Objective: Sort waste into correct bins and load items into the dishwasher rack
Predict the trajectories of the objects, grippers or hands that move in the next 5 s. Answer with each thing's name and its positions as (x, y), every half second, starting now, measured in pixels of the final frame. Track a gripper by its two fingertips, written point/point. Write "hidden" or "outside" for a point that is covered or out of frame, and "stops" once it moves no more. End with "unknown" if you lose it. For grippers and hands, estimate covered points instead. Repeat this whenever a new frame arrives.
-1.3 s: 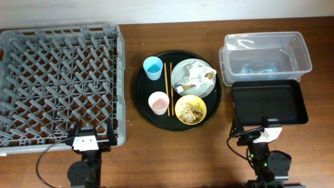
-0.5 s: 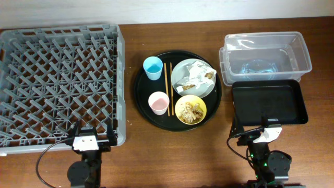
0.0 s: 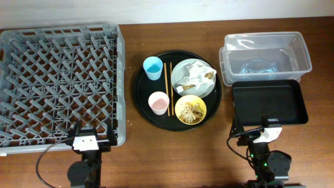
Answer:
crumpled white napkin: (197, 76) (197, 76) (197, 76) (197, 76) (197, 76) (197, 76) (197, 77) (195, 79) (201, 67) (242, 36) (258, 45)
gold wrapper: (195, 82) (195, 82) (195, 82) (195, 82) (195, 82) (195, 82) (195, 82) (193, 85) (197, 72) (237, 44) (250, 49)
robot's left gripper: (79, 122)/(107, 119) (80, 118)/(109, 117) (81, 108)/(114, 112) (73, 70)/(107, 78) (81, 47)/(109, 53) (90, 57)/(115, 61) (92, 60)/(116, 64) stops
robot's right gripper: (236, 113)/(261, 112) (233, 112)/(259, 109) (240, 108)/(269, 102) (241, 89)/(271, 85) (228, 61)/(254, 62) (191, 53)/(215, 64) (189, 66)/(209, 78) (189, 75)/(203, 83) (198, 74)/(199, 74) (254, 32)/(254, 32) (264, 29)/(274, 39)

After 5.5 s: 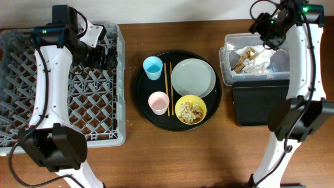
yellow bowl: (190, 110) (190, 110) (190, 110) (190, 110) (191, 110) (192, 110) (194, 110) (195, 113) (211, 94) (236, 88) (258, 86)
food scraps: (190, 112) (190, 112) (190, 112) (190, 112) (191, 112) (192, 113) (194, 113) (195, 116) (210, 96) (238, 93) (263, 95)
robot's right gripper: (249, 31)/(264, 41) (200, 66)/(219, 67) (182, 85)/(195, 88) (180, 95)/(189, 98) (174, 106)/(183, 107) (176, 108)/(180, 109) (178, 111)/(181, 112) (180, 112)/(180, 112) (193, 93)/(193, 93) (232, 72)/(233, 72) (255, 85)/(255, 85)

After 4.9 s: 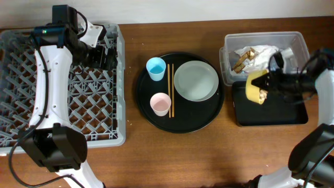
yellow bowl: (257, 87) (265, 83) (272, 79) (278, 81) (278, 83) (253, 83) (216, 101) (201, 113) (197, 112) (194, 111) (189, 111)
food scraps: (262, 94) (265, 100) (268, 107) stops
robot's right gripper: (252, 82)/(252, 83) (268, 87)/(268, 87) (274, 78)/(274, 78) (281, 79)/(281, 79) (283, 79)/(283, 79) (264, 77)/(264, 77) (191, 105)/(191, 105) (186, 115)/(186, 115) (183, 111)/(185, 111) (179, 109)/(187, 109) (184, 85)/(198, 85)

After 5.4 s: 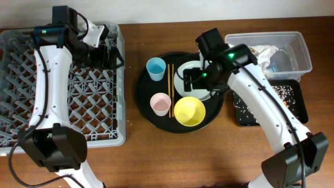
pink cup: (160, 104) (160, 104) (160, 104) (162, 103) (162, 81) (160, 45) (146, 42) (144, 45) (137, 44) (130, 43) (115, 56)
robot's left gripper: (101, 62)/(123, 63) (108, 65)/(131, 61) (100, 63)/(125, 57) (100, 62)/(125, 57) (110, 61)/(132, 54) (136, 45)/(137, 39) (153, 48)/(151, 43) (151, 48)/(149, 42) (147, 45)/(145, 40) (145, 43)/(143, 39) (108, 50)/(118, 46)
robot's right gripper: (186, 86)/(212, 86) (177, 85)/(191, 84) (169, 101)/(176, 101) (169, 100)/(173, 100) (168, 94)/(168, 94) (172, 44)/(172, 44) (155, 43)/(155, 43) (153, 49)/(153, 49) (149, 49)/(149, 49) (147, 47)/(154, 49) (174, 49)/(185, 56)

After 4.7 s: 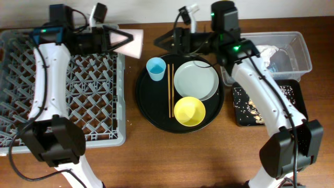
pink cup: (128, 43) (106, 65) (96, 94) (101, 105) (103, 110) (105, 112) (107, 114) stops
blue cup: (156, 69) (156, 69) (156, 69) (156, 69) (156, 69) (156, 69) (156, 69) (162, 64) (170, 59) (179, 67) (179, 69)
robot's left gripper: (131, 41)/(131, 37) (97, 58)/(111, 55) (87, 91)/(105, 88) (86, 103)/(104, 98) (92, 106)/(109, 101) (86, 104)/(112, 96) (80, 72)/(107, 64) (80, 72)/(107, 63) (85, 71)/(110, 62) (105, 66)/(126, 58) (124, 66)/(138, 57)
robot's right gripper: (157, 42)/(165, 45) (180, 61)/(196, 67) (187, 65)/(208, 70) (188, 66)/(209, 71) (188, 67)/(209, 72) (184, 61)/(204, 64) (164, 58)/(177, 61) (161, 72)/(165, 72) (175, 63)/(175, 63) (188, 67)/(188, 67) (187, 69)/(187, 69)

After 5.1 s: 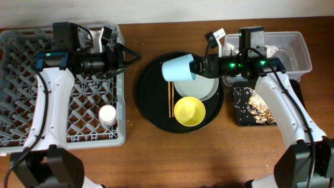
blue cup: (179, 68) (160, 58) (156, 50) (154, 50) (146, 55) (136, 61) (115, 73) (99, 85) (100, 91) (103, 91) (104, 91)
robot's left gripper: (128, 66)/(140, 56) (140, 58)/(138, 51) (143, 58)/(142, 53) (149, 60)/(148, 55) (146, 59)/(146, 55) (139, 57)/(139, 53) (101, 64)/(113, 58) (87, 87)/(104, 84) (89, 91)/(106, 88) (92, 91)/(110, 87) (89, 92)/(113, 87)
robot's right gripper: (186, 67)/(186, 67) (160, 54)/(160, 54) (162, 48)/(162, 48) (159, 52)/(159, 52) (145, 57)/(146, 57) (150, 54)/(157, 54) (175, 60)/(186, 66) (176, 66)/(190, 71) (176, 67)/(191, 71) (177, 67)/(191, 72) (177, 69)/(192, 74)

